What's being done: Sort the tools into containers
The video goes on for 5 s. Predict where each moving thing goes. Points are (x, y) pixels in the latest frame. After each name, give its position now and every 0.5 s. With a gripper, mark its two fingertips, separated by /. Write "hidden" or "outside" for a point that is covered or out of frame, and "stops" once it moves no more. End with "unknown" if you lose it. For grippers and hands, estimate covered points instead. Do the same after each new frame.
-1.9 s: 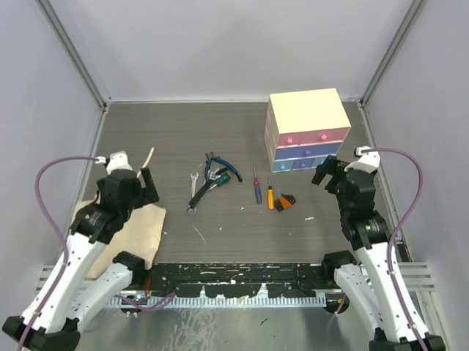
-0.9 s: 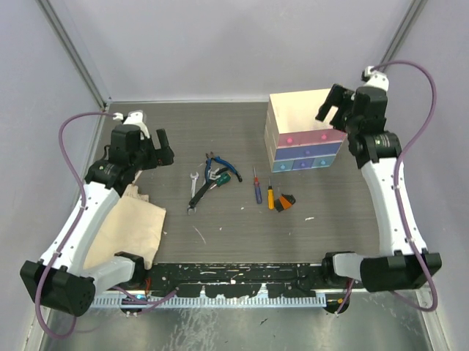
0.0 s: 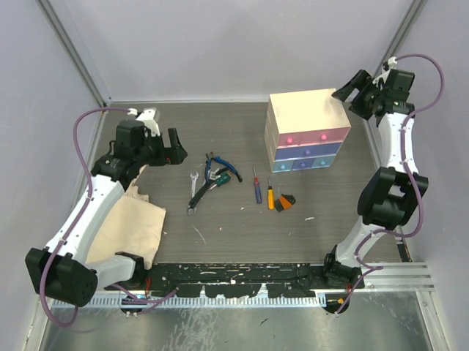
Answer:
cream drawer cabinet: (306, 129) (300, 130) (280, 131) (250, 129) (241, 129) (240, 129) (240, 129) (240, 130) (239, 130) (236, 127) (236, 127)
small pink drawer: (295, 138) (287, 139) (267, 141) (242, 142) (234, 142) (234, 142) (234, 142) (235, 142) (241, 143) (247, 138) (247, 137)
blue and red screwdriver: (257, 188) (257, 188) (256, 188) (249, 191) (248, 192) (248, 192) (248, 192) (249, 192) (253, 194) stops
blue-handled pliers: (220, 166) (220, 166) (220, 166) (210, 167) (204, 169) stops
stubby green screwdriver: (221, 181) (221, 181) (221, 181) (216, 184) (211, 187) stops
robot's left gripper: (161, 154)/(186, 152) (163, 154)/(187, 153) (164, 155)/(189, 154) (165, 155)/(189, 154) (160, 151)/(185, 151) (170, 118)/(194, 116) (192, 102)/(213, 99) (204, 104)/(219, 104) (202, 115)/(214, 115) (193, 117)/(210, 117) (187, 118)/(206, 116)
robot's right gripper: (333, 95)/(349, 107) (322, 102)/(335, 112) (293, 104)/(307, 111) (259, 98)/(273, 104) (256, 91)/(272, 98) (306, 88)/(327, 97) (290, 138)/(306, 146) (262, 140)/(275, 147) (256, 122)/(267, 128) (254, 109)/(267, 115) (280, 121)/(297, 126)

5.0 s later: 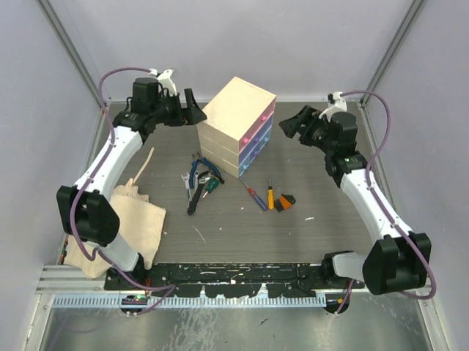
robot's left gripper: (187, 118)/(206, 116) (186, 124)/(206, 121) (187, 125)/(208, 122) (189, 130)/(208, 127) (189, 127)/(209, 124) (191, 117)/(211, 113) (196, 121)/(212, 118) stops
robot's right gripper: (281, 123)/(297, 129) (263, 145)/(274, 152) (252, 143)/(260, 151) (254, 141)/(261, 149) (250, 143)/(255, 151) (250, 143)/(255, 150) (251, 142)/(256, 148) (248, 140)/(252, 146) (246, 141)/(248, 146) (243, 141)/(244, 145) (244, 142)/(245, 144)

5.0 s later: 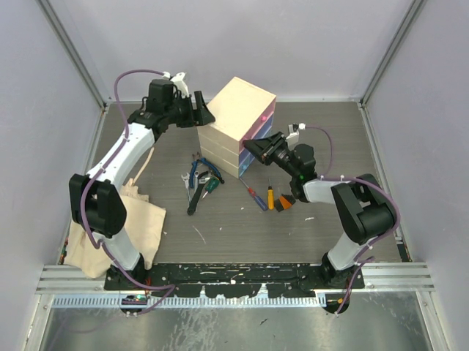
small pink drawer: (247, 137) (249, 142) (252, 144) (255, 146) (255, 146) (255, 146) (254, 145) (255, 146) (257, 147) (260, 149) (261, 150)
robot's right gripper: (244, 142)/(245, 144) (252, 147)/(253, 149) (260, 152)/(261, 154) (267, 162)/(267, 163) (267, 158)/(270, 163) (264, 151)/(266, 156) (262, 149)/(264, 153) (263, 149)/(263, 151) (271, 153)/(271, 155) (275, 157)/(276, 159) (278, 159)/(280, 164)

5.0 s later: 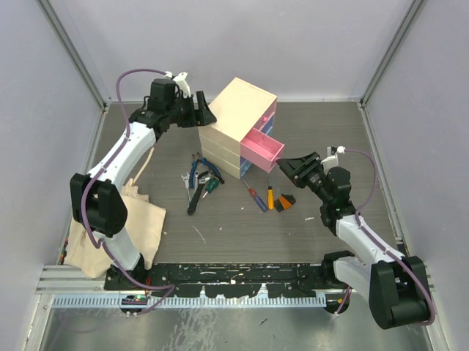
orange and black hex key set: (284, 203) (284, 203) (284, 203) (284, 203) (284, 203) (285, 203) (292, 201) (300, 200) (304, 200) stops
robot's right gripper: (278, 160)/(281, 166) (287, 175)/(294, 181) (285, 185)/(299, 193) (281, 188)/(297, 201) (279, 194)/(295, 207) (280, 199)/(295, 211) (284, 200)/(296, 209) (300, 197)/(310, 204) (300, 197)/(316, 203) (300, 193)/(314, 206) (299, 191)/(310, 206)

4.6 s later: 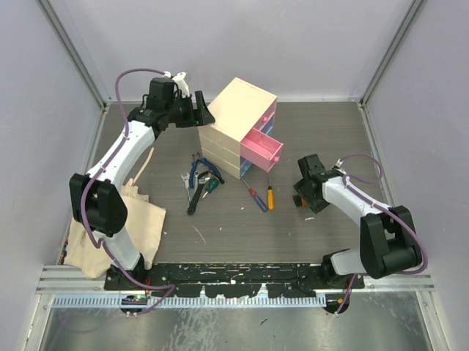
robot's left gripper: (197, 121)/(213, 119) (196, 121)/(213, 119) (195, 121)/(212, 119) (195, 121)/(211, 119) (195, 121)/(211, 119) (195, 121)/(211, 119) (194, 121)/(211, 119) (193, 121)/(210, 118) (193, 121)/(209, 118) (193, 121)/(209, 118) (184, 120)/(203, 118)
robot's right gripper: (301, 193)/(313, 208) (299, 193)/(310, 207) (301, 194)/(310, 205) (304, 195)/(314, 205) (307, 184)/(317, 190) (300, 191)/(317, 204) (298, 189)/(313, 203) (301, 191)/(311, 201) (305, 194)/(316, 201) (304, 191)/(318, 200) (306, 192)/(322, 203)

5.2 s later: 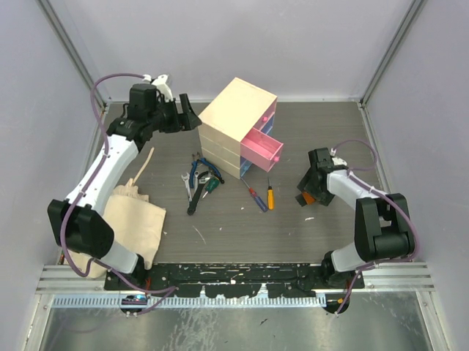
orange and black hex key set: (306, 197) (294, 200) (281, 203) (278, 203) (276, 204) (276, 204) (275, 204) (269, 213) (262, 221) (252, 226) (250, 227)
robot's left gripper: (181, 123)/(200, 121) (175, 137)/(195, 135) (168, 159)/(189, 158) (173, 175)/(193, 174) (172, 174)/(193, 174) (172, 174)/(193, 174) (173, 174)/(193, 174) (173, 175)/(194, 174) (176, 178)/(196, 178) (175, 189)/(200, 192) (198, 187)/(221, 196)
robot's right gripper: (305, 192)/(321, 202) (302, 191)/(313, 197) (279, 203)/(288, 206) (273, 217)/(286, 221) (276, 207)/(294, 212) (273, 202)/(290, 207) (273, 201)/(290, 205) (272, 201)/(286, 205) (263, 221)/(274, 223) (251, 227)/(263, 228) (266, 219)/(279, 222)

